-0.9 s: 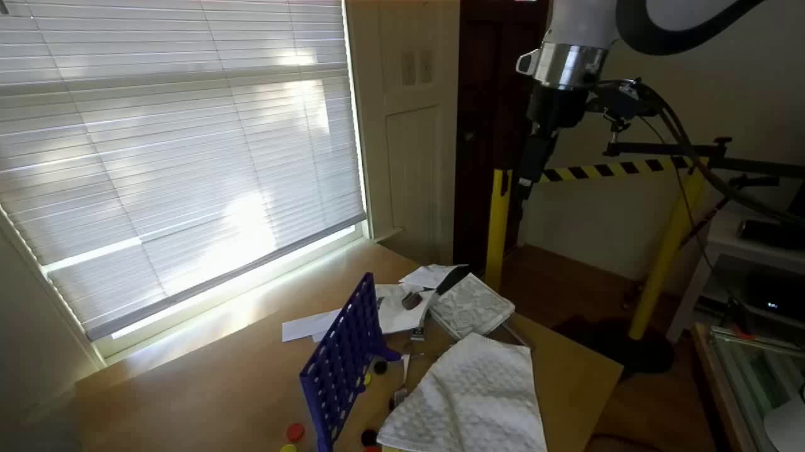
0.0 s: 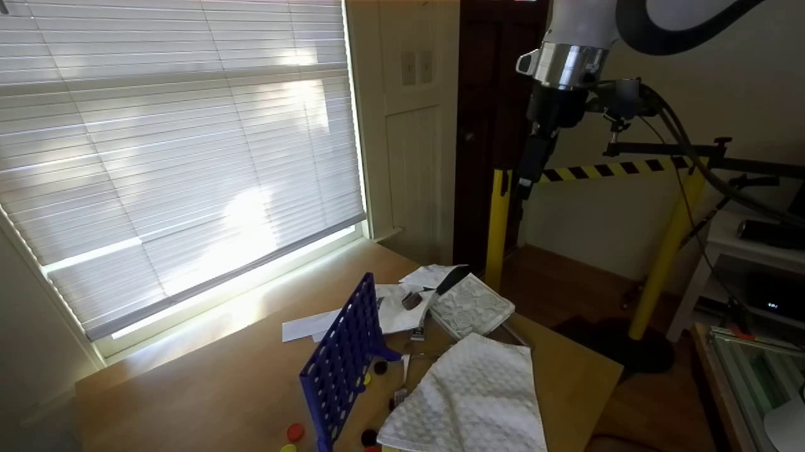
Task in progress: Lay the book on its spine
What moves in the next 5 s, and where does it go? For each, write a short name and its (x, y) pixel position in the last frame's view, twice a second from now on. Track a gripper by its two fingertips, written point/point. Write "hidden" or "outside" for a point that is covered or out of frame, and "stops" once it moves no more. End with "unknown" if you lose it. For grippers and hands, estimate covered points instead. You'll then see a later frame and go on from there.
gripper: (532, 179)/(520, 196) (531, 177)/(521, 187) (555, 197)/(545, 191) (560, 230)/(556, 221) (553, 252)/(547, 246) (554, 262)/(550, 256) (542, 282)/(532, 278) (525, 285)/(514, 280) (522, 284)/(510, 279) (519, 287)/(509, 280) (506, 292)/(497, 282)

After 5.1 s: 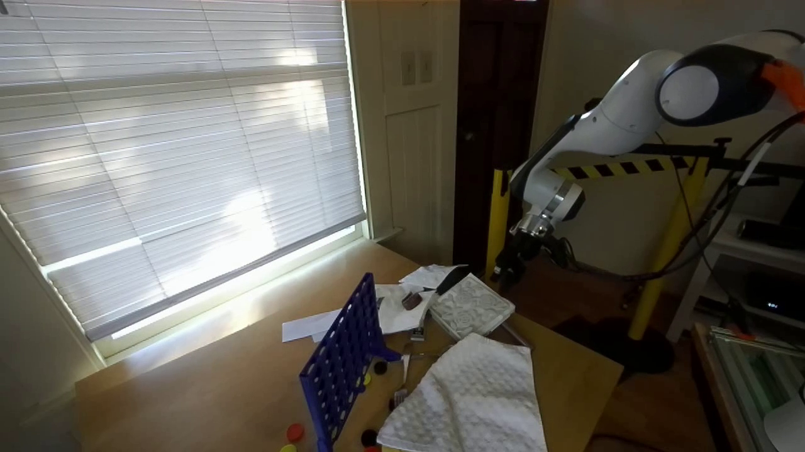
white patterned book: (472, 309) (471, 309) (469, 310) (467, 311) (462, 309) (457, 307) (478, 299) stops
gripper: (504, 293)/(495, 283) (490, 296)/(480, 285) (479, 297)/(474, 293) (476, 291)/(474, 289) (460, 284)/(458, 284) (451, 279)/(448, 281) (476, 269)/(473, 272) (475, 271)/(472, 275) (470, 274)/(467, 277) (473, 271)/(464, 279) (479, 254)/(464, 272)

